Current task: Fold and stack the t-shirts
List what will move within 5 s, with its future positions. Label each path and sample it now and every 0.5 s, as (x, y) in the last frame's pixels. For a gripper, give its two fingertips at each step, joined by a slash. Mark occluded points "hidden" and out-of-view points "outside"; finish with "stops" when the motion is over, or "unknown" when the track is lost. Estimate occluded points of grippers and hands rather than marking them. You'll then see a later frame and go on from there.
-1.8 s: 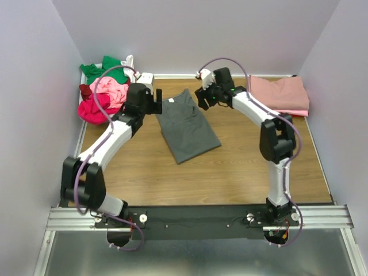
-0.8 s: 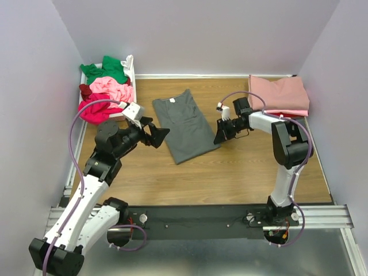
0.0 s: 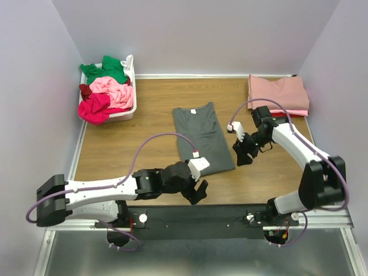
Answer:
dark grey t-shirt: (203, 140) (203, 140) (203, 140) (203, 140) (202, 140) (200, 139) (204, 144) (207, 142) (207, 138) (202, 132) (202, 129)
robot's left gripper: (195, 181)/(206, 195) (198, 155)/(207, 174) (187, 166)/(190, 183) (189, 167)/(191, 178) (191, 170)/(191, 172) (190, 172)/(190, 173) (195, 174)/(195, 175) (192, 165)/(192, 166) (187, 140)/(187, 141) (184, 121)/(184, 121) (183, 117)/(183, 118)
robot's right gripper: (237, 165)/(240, 156) (233, 170)/(230, 151) (232, 167)/(229, 148) (232, 171)/(228, 152) (231, 173)/(226, 156) (225, 164)/(225, 164) (231, 165)/(231, 165) (229, 149)/(229, 149) (223, 126)/(223, 126) (219, 113)/(219, 113) (217, 111)/(217, 111)

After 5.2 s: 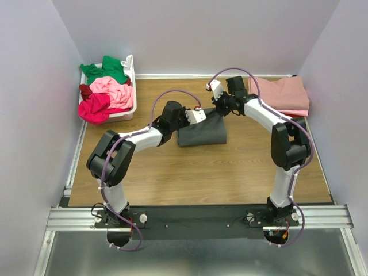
dark grey t-shirt: (202, 128) (201, 127) (201, 126) (201, 126) (201, 126) (200, 127) (204, 126) (223, 118) (239, 101) (250, 90) (258, 86)
robot's left gripper: (183, 114)/(184, 115) (179, 102)/(187, 113) (149, 77)/(170, 85) (136, 116)/(157, 124) (136, 116)/(157, 124) (137, 116)/(159, 125) stops
robot's right gripper: (217, 110)/(217, 110) (216, 111)/(222, 106) (222, 118)/(235, 115) (212, 123)/(223, 125) (210, 111)/(222, 113) (207, 114)/(216, 114) (209, 121)/(209, 121) (228, 103)/(228, 103) (242, 86)/(242, 86) (254, 74)/(254, 74) (264, 70)/(264, 70)

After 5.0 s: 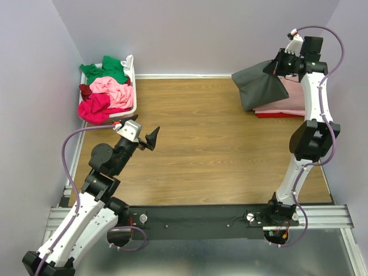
dark grey t-shirt: (259, 86) (268, 82) (272, 83) (274, 86) (275, 89) (275, 92) stops
robot's left gripper: (139, 115)/(160, 126) (139, 115)/(160, 126) (139, 115)/(160, 126) (141, 116)/(161, 127) (142, 116)/(162, 127) (141, 116)/(162, 127) (140, 116)/(161, 126) (141, 117)/(162, 127) (147, 118)/(166, 128) stops
robot's right gripper: (265, 70)/(265, 70) (276, 65)/(276, 65) (278, 67)/(278, 67) (282, 70)/(282, 70) (284, 70)/(287, 70) (271, 68)/(291, 66) (259, 94)/(276, 90) (280, 92)/(286, 92) (272, 78)/(272, 78) (283, 84)/(283, 84) (296, 86)/(296, 86)

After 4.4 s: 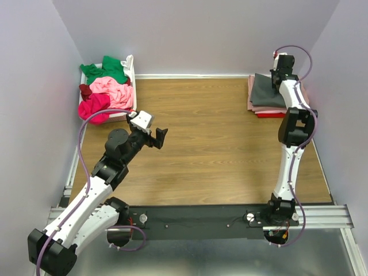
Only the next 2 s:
robot's right gripper: (280, 84)/(280, 84) (295, 85)/(295, 85) (298, 88)/(298, 88) (296, 82)/(296, 82) (271, 102)/(282, 100)

